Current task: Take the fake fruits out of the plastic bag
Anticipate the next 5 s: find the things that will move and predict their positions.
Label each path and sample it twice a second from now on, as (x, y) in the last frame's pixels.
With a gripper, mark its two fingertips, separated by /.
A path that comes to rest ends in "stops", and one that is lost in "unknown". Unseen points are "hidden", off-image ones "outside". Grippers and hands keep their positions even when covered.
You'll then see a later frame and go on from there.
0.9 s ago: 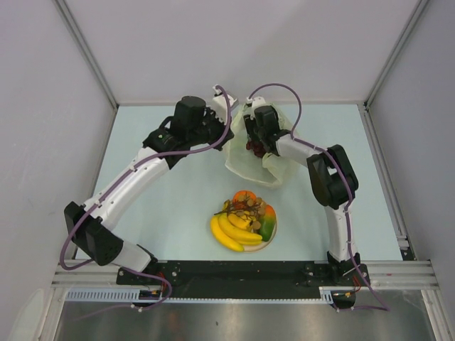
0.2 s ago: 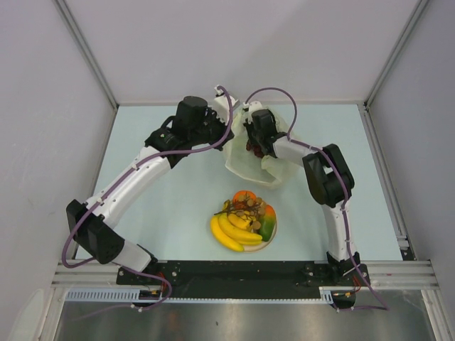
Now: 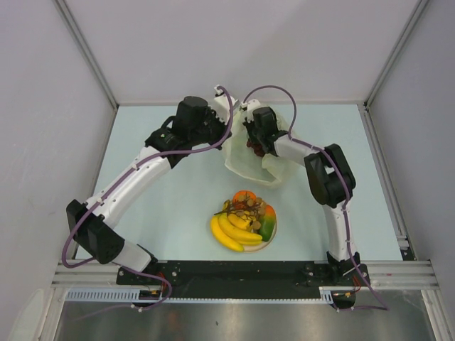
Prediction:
bunch of dark red grapes: (257, 147) (253, 148) (253, 157) (262, 190) (265, 213) (261, 215) (254, 219) (249, 227) stops
pale green plastic bag: (259, 146) (260, 150) (260, 150) (258, 145) (257, 141) (259, 142) (261, 143) (265, 145) (265, 148) (266, 151) (237, 136)
robot's left gripper: (231, 134)/(231, 134) (227, 126)/(227, 126) (225, 118)/(225, 118) (230, 120)/(230, 120) (231, 126)/(231, 126) (228, 129)/(228, 129) (230, 133)/(230, 133) (232, 138)/(232, 138) (229, 140)/(229, 140) (229, 139)/(229, 139) (182, 99)/(182, 99)
robot's right gripper: (251, 132)/(251, 132) (247, 122)/(247, 122) (249, 133)/(249, 133) (251, 188)/(251, 188) (256, 196)/(256, 196) (253, 196)/(253, 196) (240, 202)/(240, 202) (226, 212)/(226, 212) (221, 211)/(223, 200) (216, 202)/(223, 180) (253, 150)/(273, 133)

